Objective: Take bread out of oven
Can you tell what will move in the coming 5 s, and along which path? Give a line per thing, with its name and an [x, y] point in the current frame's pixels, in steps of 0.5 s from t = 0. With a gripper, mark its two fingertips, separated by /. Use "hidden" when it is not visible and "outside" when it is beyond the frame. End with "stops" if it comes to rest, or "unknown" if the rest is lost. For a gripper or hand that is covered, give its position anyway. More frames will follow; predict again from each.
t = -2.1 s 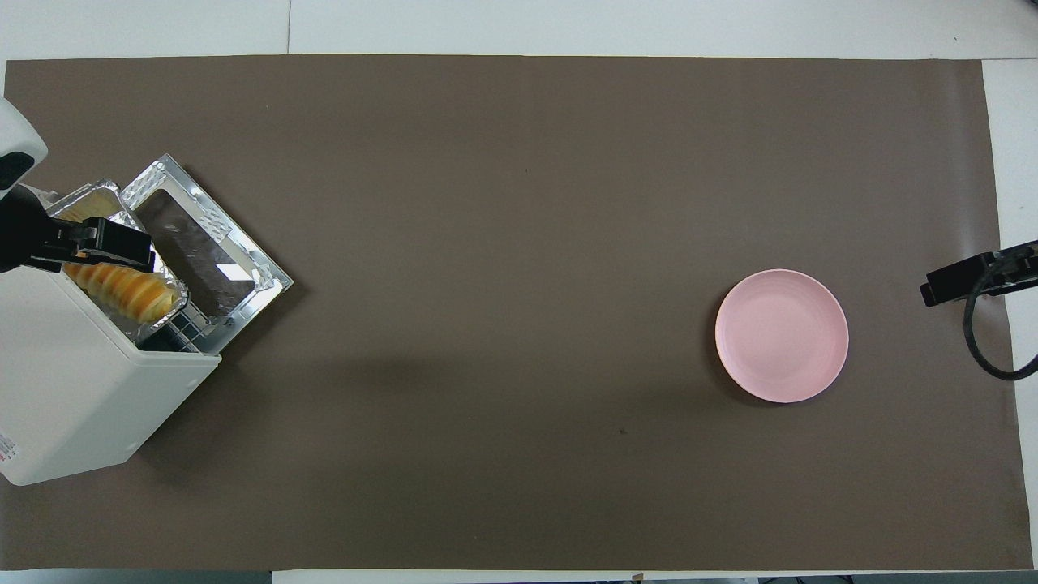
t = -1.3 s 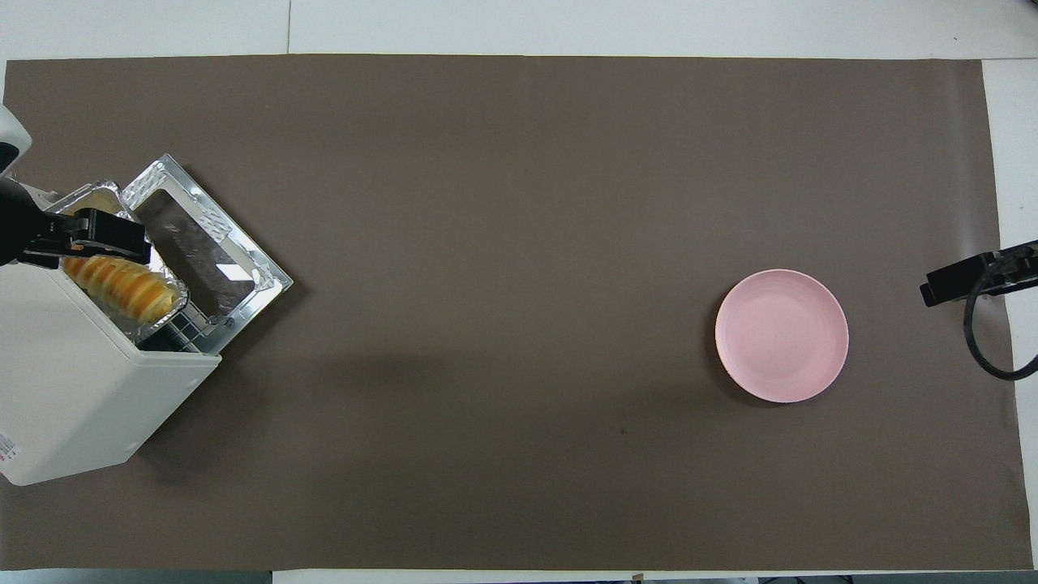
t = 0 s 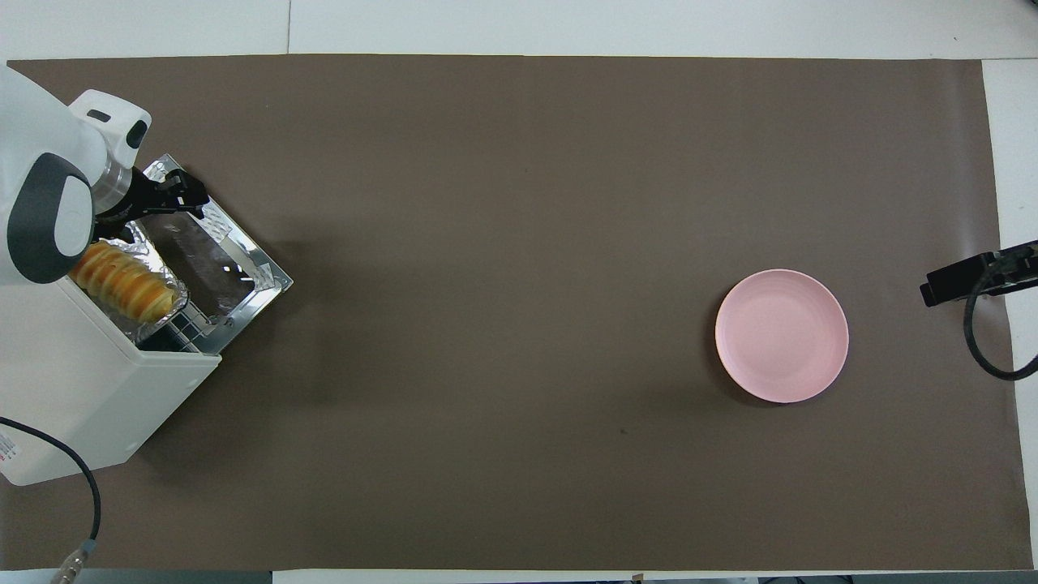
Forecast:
aluminium foil tray: [112, 263] [113, 263] [139, 250] [233, 219] [399, 246] [483, 279] stops
golden ridged bread: [118, 281] [119, 280] [148, 263] [216, 219] hidden [481, 287] stops
robot's left gripper: [193, 211]/[129, 234] [198, 241]/[155, 257] [171, 248]/[170, 249] [319, 202]/[318, 203] [495, 269]/[494, 269] [517, 287]/[510, 287] [505, 246]/[450, 255] [235, 208]/[158, 224] [116, 289]/[30, 302] [131, 290]/[45, 300] [135, 289]/[50, 298]
robot's right gripper: [1020, 278]/[931, 294] [1022, 279]/[933, 295] [1025, 280]/[935, 296] [1025, 280]/[935, 296] [1025, 280]/[936, 296] [1024, 280]/[935, 296] [998, 280]/[910, 298] [772, 278]/[691, 284] [595, 284]/[530, 278] [564, 265]/[506, 255] [563, 270]/[509, 263]

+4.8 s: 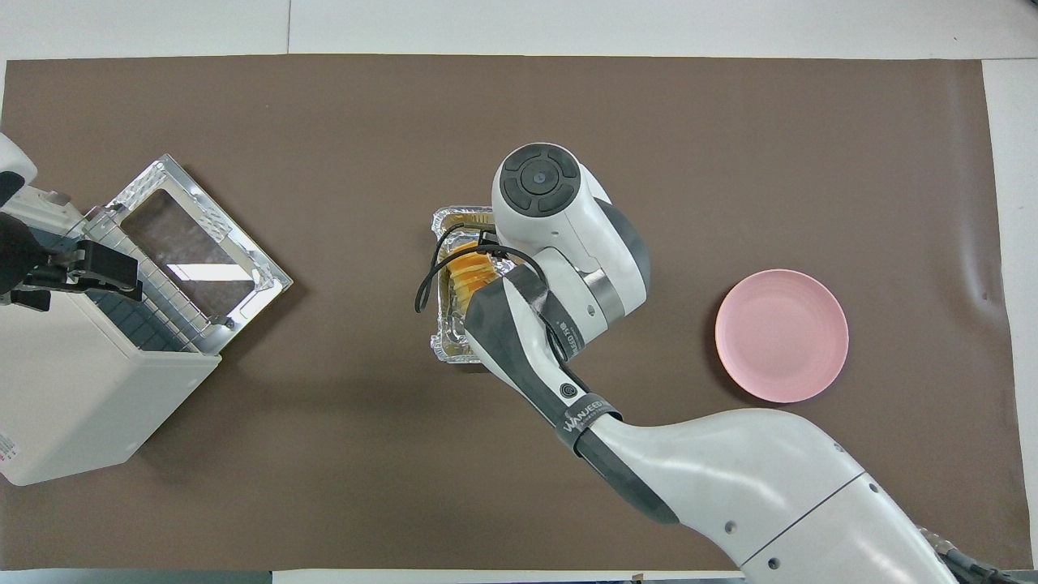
aluminium foil tray: [482, 284] [484, 285] [487, 286] [538, 232] [651, 198] [721, 178] [734, 172] [741, 170] stops
golden ridged bread: [477, 292] [480, 292] [483, 292] [538, 242] [646, 208] [713, 188] [725, 181] [731, 179] [730, 180] [730, 180] hidden
robot's left gripper: [133, 289]/[47, 299] [124, 284]/[36, 293] [138, 285]/[50, 292] [137, 284]/[50, 291] [136, 280]/[48, 287] [135, 274]/[47, 281] stops
robot's right gripper: [564, 267]/[507, 259] [554, 272]/[520, 268] [535, 266]/[534, 266] [599, 208]/[598, 208] [743, 157]/[742, 157] [758, 155]/[757, 155] [773, 145]/[772, 145] [784, 142]/[765, 145] [792, 143]/[735, 155] [771, 146]/[714, 159] [757, 157]/[713, 166]

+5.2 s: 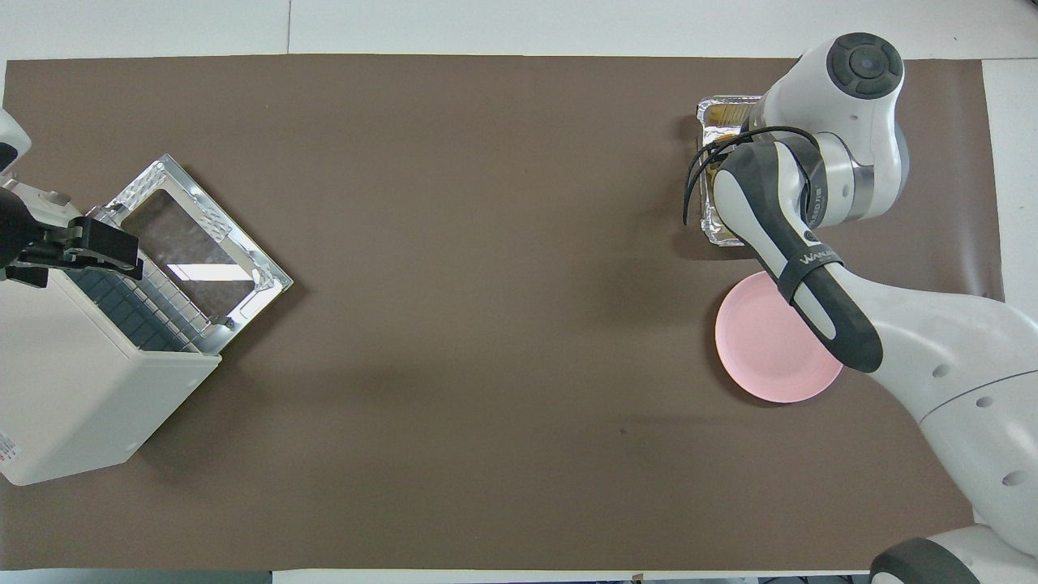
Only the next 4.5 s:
golden ridged bread: hidden hidden [769, 183] [781, 231] [769, 328] [765, 334] stops
robot's right gripper: [751, 158]/[721, 164] [748, 163]/[743, 164] [773, 163]/[767, 165] [772, 256]/[767, 257] [767, 318]/[763, 319] [779, 320]/[755, 322] [827, 298]/[762, 305] [917, 267]/[837, 283] [1032, 288]/[935, 305] outside/[944, 304]

